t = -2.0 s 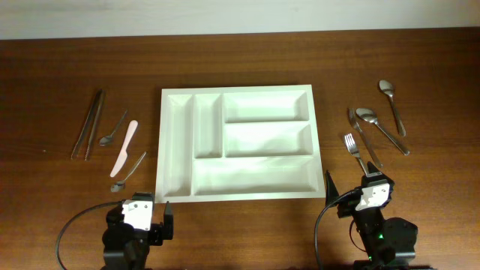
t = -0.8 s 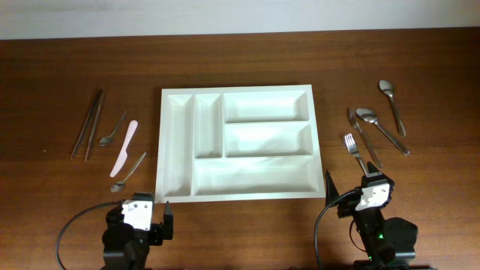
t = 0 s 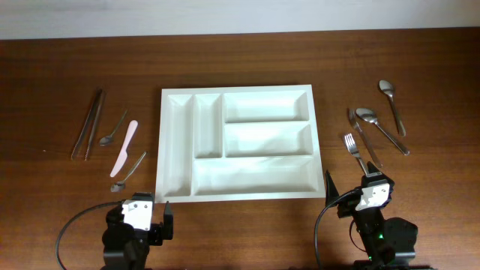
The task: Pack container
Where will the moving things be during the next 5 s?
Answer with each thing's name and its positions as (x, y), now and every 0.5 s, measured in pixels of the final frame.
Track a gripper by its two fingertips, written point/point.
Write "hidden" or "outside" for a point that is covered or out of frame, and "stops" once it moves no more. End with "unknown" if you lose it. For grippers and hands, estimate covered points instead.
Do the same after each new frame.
slim metal fork: (365, 137) (365, 137) (365, 137) (365, 137) (365, 137) (365, 137) (364, 137) (361, 132) (352, 104) (318, 108) (274, 139)
robot's left gripper: (128, 202)/(166, 204) (125, 190)/(165, 192) (136, 178)/(176, 186) (115, 144)/(157, 149) (122, 137)/(160, 144) stops
robot's right gripper: (327, 172)/(366, 163) (322, 174)/(358, 163) (322, 169)/(354, 164) (373, 93)/(413, 103) (376, 120)/(408, 125) (361, 130)/(381, 127) (359, 138)/(376, 134) (364, 137)/(365, 137) (373, 117)/(373, 117) (293, 112)/(293, 112) (271, 141)/(271, 141)

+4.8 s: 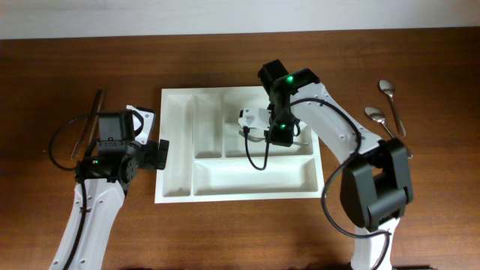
wide metal fork: hidden hidden hidden (362, 164) (365, 164) (362, 165) (312, 152) (271, 142) (268, 147) stops
robot's right gripper: (272, 140)/(272, 140) (272, 146)/(274, 132) (351, 90)/(371, 82) (352, 154)/(369, 154) (361, 164)/(365, 164) (361, 162)/(362, 162) (302, 113)/(302, 113) (268, 140)/(268, 140) (268, 138)/(269, 127) (362, 74)/(387, 66) (385, 109)/(401, 109)

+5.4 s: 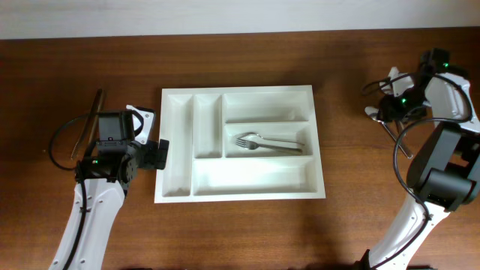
large metal spoon: (386, 130) (384, 131) (381, 124) (361, 92) (287, 90) (276, 94) (271, 102) (266, 111) (263, 116) stops
robot's right gripper: (379, 117)/(394, 116) (377, 129)/(385, 128) (381, 129)/(381, 129) (356, 68)/(356, 68) (279, 93)/(279, 93) (266, 96)/(266, 96) (260, 104)/(260, 103) (281, 75)/(289, 64) (415, 71)/(432, 73) (392, 98)/(410, 100) (380, 104)/(394, 104)

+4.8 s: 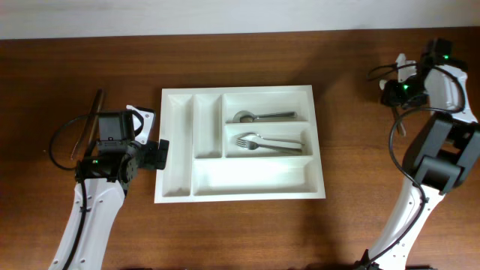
large metal spoon: (392, 106) (390, 99) (383, 83) (340, 71) (301, 91) (261, 112) (266, 110) stops
robot's left gripper: (124, 141)/(161, 148) (123, 141)/(161, 148) (124, 141)/(161, 148) (124, 141)/(161, 148) (124, 141)/(161, 148) (124, 141)/(161, 148) (124, 141)/(161, 148) (124, 139)/(162, 146) (141, 156)/(176, 157) (63, 134)/(104, 122) (52, 113)/(90, 108)
robot's right gripper: (382, 101)/(396, 101) (387, 105)/(389, 105) (386, 96)/(386, 96) (295, 74)/(295, 73) (255, 111)/(255, 110) (260, 111)/(260, 107) (267, 107)/(272, 94) (389, 34)/(423, 32) (460, 55)/outside stops

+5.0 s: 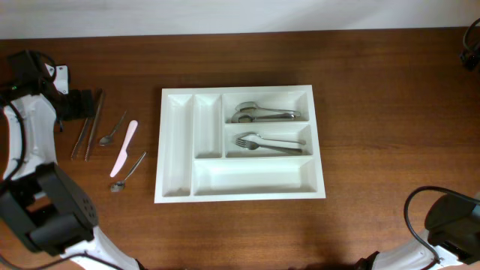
metal tongs: (90, 124) (90, 124) (90, 124) (92, 124) (105, 122) (130, 118) (156, 115) (172, 115) (174, 124) (174, 133) (168, 137)
robot's left gripper: (52, 113)/(90, 108) (59, 113)/(93, 113) (74, 125)/(101, 126) (92, 128)/(95, 128) (86, 115)/(87, 115) (131, 89)/(132, 89) (184, 104)/(186, 105) (169, 110)/(171, 110) (168, 130)/(170, 130) (174, 141)/(176, 141) (156, 134)/(174, 133)

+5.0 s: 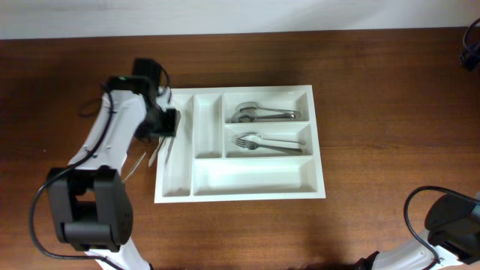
metal tongs: (168, 137) (179, 146) stops
robot's left gripper: (156, 134)/(174, 133) (155, 115)/(180, 116) (82, 127)/(111, 125) (101, 139)/(115, 142) (95, 143)/(105, 145) (89, 143)/(102, 146) (104, 145)/(117, 140) (93, 146)/(104, 134) (100, 142)/(109, 129) (105, 144)/(111, 136) (106, 139)/(106, 139)

